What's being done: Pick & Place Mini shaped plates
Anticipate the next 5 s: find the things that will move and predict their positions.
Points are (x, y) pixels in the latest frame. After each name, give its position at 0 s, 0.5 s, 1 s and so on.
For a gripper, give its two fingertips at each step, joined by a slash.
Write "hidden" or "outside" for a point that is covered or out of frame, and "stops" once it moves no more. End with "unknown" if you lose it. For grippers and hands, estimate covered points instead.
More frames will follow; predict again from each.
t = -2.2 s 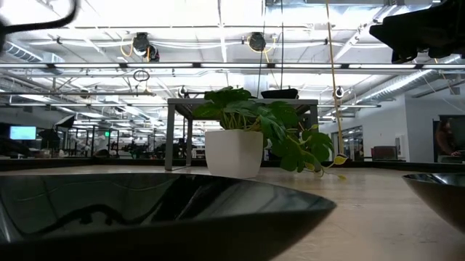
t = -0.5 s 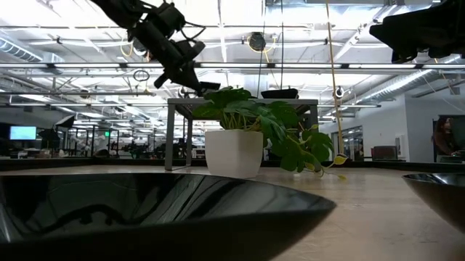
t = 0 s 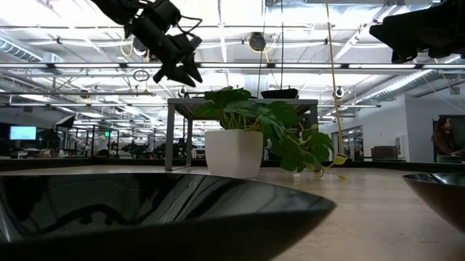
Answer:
black round mini plate: hidden hidden hidden hidden hidden (15, 113) (146, 57) (202, 58) (231, 77) hidden hidden
robot's left gripper: (197, 86)/(202, 82) (146, 80)/(151, 66) outside outside outside outside (162, 38)/(163, 38) (231, 60)/(232, 60) (242, 84)/(242, 84) (240, 80)/(245, 81) (247, 15)/(253, 5)

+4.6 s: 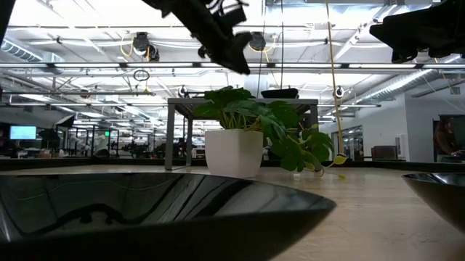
black teardrop mini plate: (149, 219) (149, 219) (149, 219) (149, 219) (149, 219) (149, 219) (151, 218) (155, 216) (185, 162) (220, 94) (248, 42)
robot's left gripper: (243, 72)/(249, 73) outside outside (126, 4)/outside outside (10, 84)/outside (30, 138)/outside (34, 199)/outside outside outside (247, 40)/(247, 40)

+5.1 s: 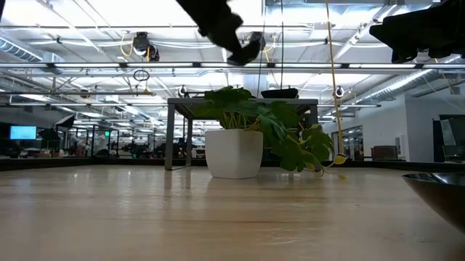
black teardrop mini plate: (244, 53) (236, 78) (238, 84) (238, 89) hidden hidden hidden hidden hidden hidden hidden
black glossy oval mini plate: (454, 200) (454, 200) (454, 200) (454, 200) (454, 200) (454, 200) (454, 200) (455, 199) (458, 197) (461, 194) (459, 95)
robot's left gripper: (244, 52)/(244, 52) (236, 77)/(236, 77) (238, 87)/(238, 87) (234, 86)/(236, 88) (243, 45)/(251, 45) outside outside outside outside outside outside
robot's right gripper: (386, 44)/(375, 49) (386, 44)/(375, 49) (386, 44)/(375, 49) (386, 44)/(375, 49) (386, 38)/(375, 45) (405, 56)/(384, 66) (449, 52)/(394, 76) outside/(401, 153) outside/(406, 219) outside outside

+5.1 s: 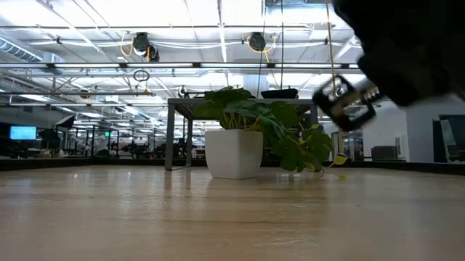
black glossy oval mini plate: (459, 75) (375, 75) (292, 75) (241, 75) hidden hidden hidden hidden hidden hidden hidden
robot's right gripper: (441, 97)/(440, 97) (295, 25)/(295, 25) (258, 57)/(258, 57) (245, 79)/(245, 79) (244, 81)/(244, 81) (246, 69)/(247, 71) (278, 10)/(278, 15) (322, 15)/(322, 21) (340, 42)/(339, 49) (340, 60)/(337, 67) (342, 67)/(339, 74)

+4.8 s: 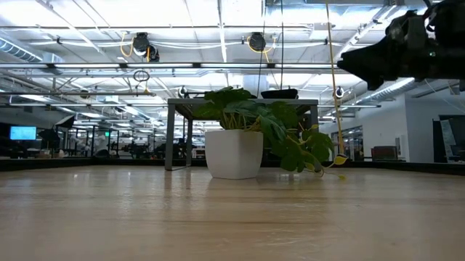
robot's left gripper: outside (110, 3)/outside (107, 22)/outside (121, 38)/(108, 16) (127, 46)/(116, 26) (136, 52)/(132, 39) (133, 64)/(132, 54) (129, 83)/(129, 74) stops
robot's right gripper: (342, 64)/(339, 70) (342, 70)/(339, 76) (342, 72)/(339, 78) (342, 81)/(339, 86) (343, 86)/(340, 90) (343, 87)/(340, 91) (343, 87)/(340, 91) (343, 87)/(340, 91) (344, 77)/(342, 82) (346, 70)/(345, 74) (346, 70)/(346, 75)

